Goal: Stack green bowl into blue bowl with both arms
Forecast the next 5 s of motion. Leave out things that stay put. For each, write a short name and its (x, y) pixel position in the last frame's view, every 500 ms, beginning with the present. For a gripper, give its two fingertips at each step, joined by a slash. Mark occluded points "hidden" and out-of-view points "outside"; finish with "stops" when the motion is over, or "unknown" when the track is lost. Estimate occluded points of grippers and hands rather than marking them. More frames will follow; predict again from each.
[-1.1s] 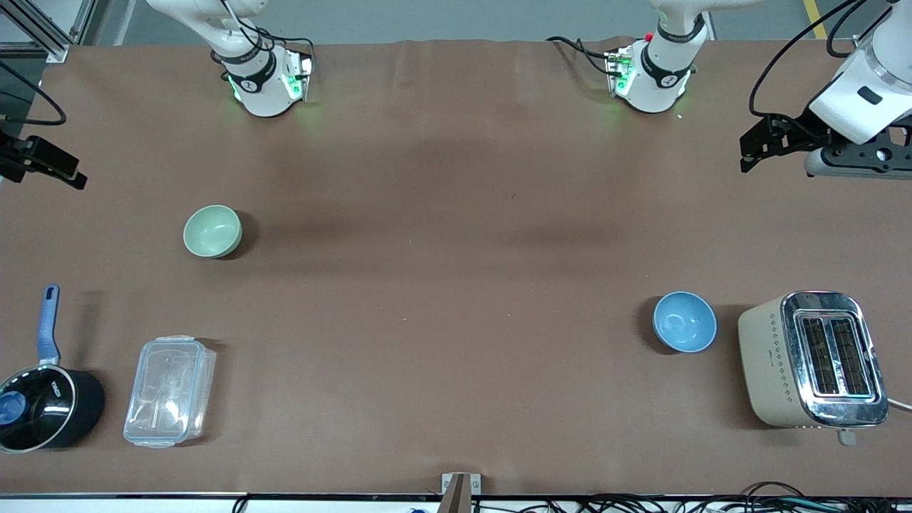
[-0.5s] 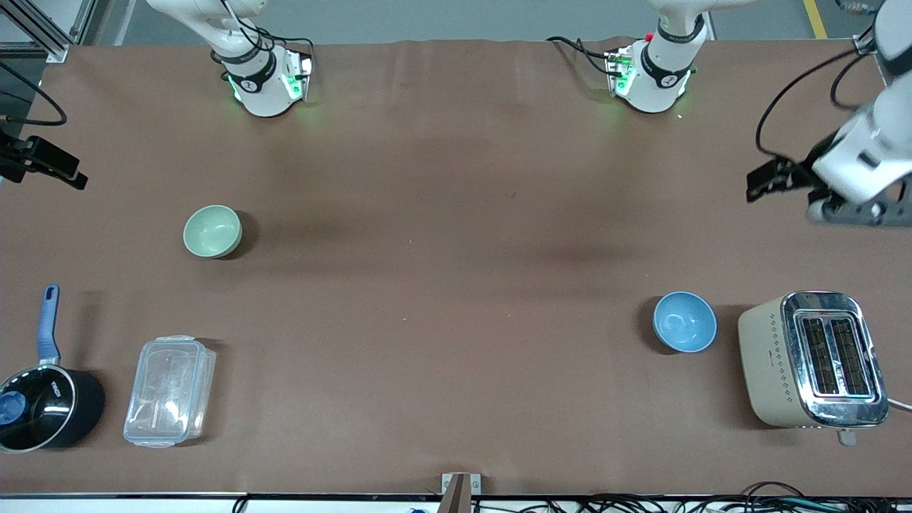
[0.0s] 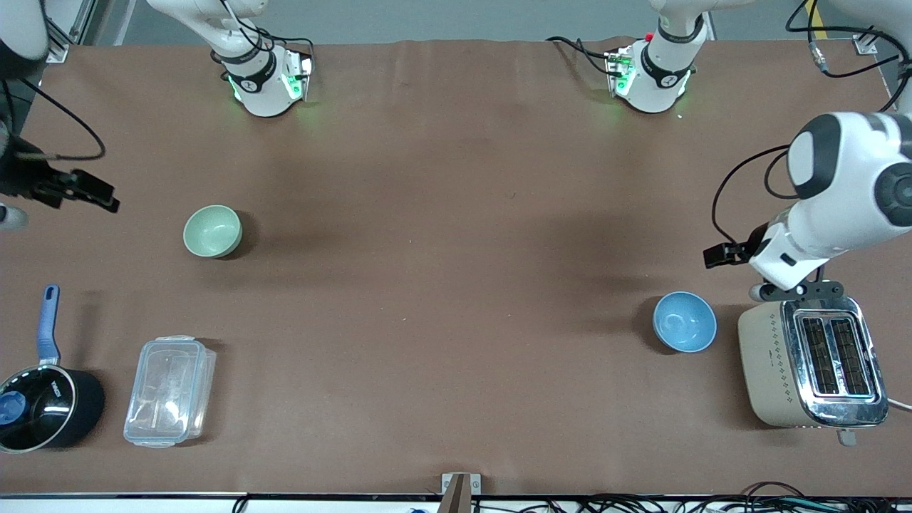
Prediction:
green bowl: (212, 231) (212, 231) (212, 231) (215, 231) (182, 219) (149, 207) (202, 208) (307, 201) (374, 208) (428, 230) (438, 243)
blue bowl: (684, 322) (684, 322) (683, 324) (678, 329) (612, 310) (545, 291) (461, 261) (445, 259) stops
robot's left gripper: (709, 264)/(755, 262) (686, 291)/(722, 274) (671, 308)/(698, 290) (677, 307)/(688, 300) (663, 307)/(665, 306) (565, 274)/(567, 273) (475, 242)/(477, 241) (465, 249)/(471, 246) (498, 293)/(528, 273) (650, 319)/(694, 300) (742, 251)/(801, 242)
robot's right gripper: (63, 204)/(116, 208) (113, 232)/(155, 233) (158, 232)/(192, 234) (186, 231)/(198, 232) (191, 217)/(192, 217) (116, 207)/(119, 207) (169, 212)/(172, 212) (273, 199)/(275, 199) (340, 209)/(342, 208) (405, 219)/(407, 220) (423, 229)/(425, 229)

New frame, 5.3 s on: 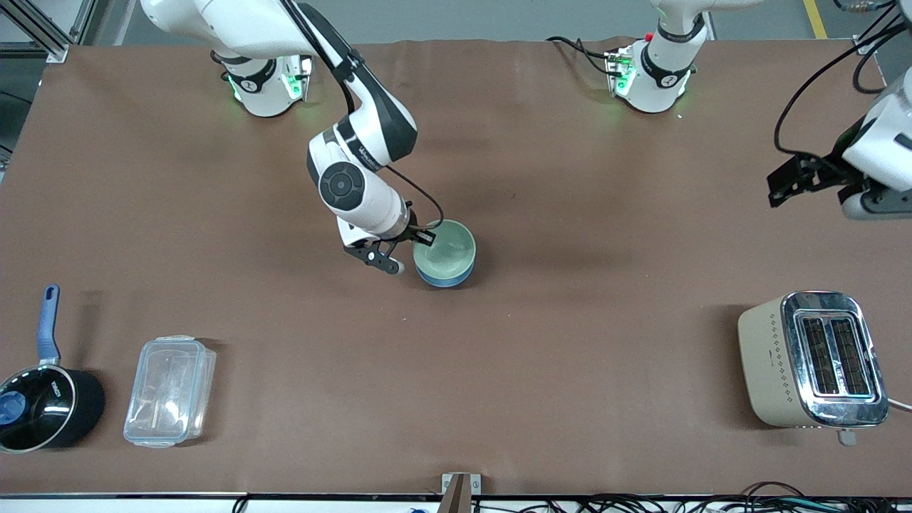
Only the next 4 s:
robot's left gripper: (774, 202)/(838, 199) (764, 165)/(827, 164) (756, 165)/(818, 165) (759, 166)/(820, 166) (764, 170)/(826, 169) (762, 175)/(823, 174) (768, 179)/(829, 177) (776, 179)/(837, 177) (778, 178)/(840, 176)
robot's right gripper: (419, 237)/(420, 238) (425, 241)/(426, 242) (424, 246)/(425, 246) (418, 240)/(420, 242) (403, 226)/(429, 237) (271, 239)/(313, 253) (117, 245)/(165, 255) (7, 232)/(63, 237) outside/(27, 202)

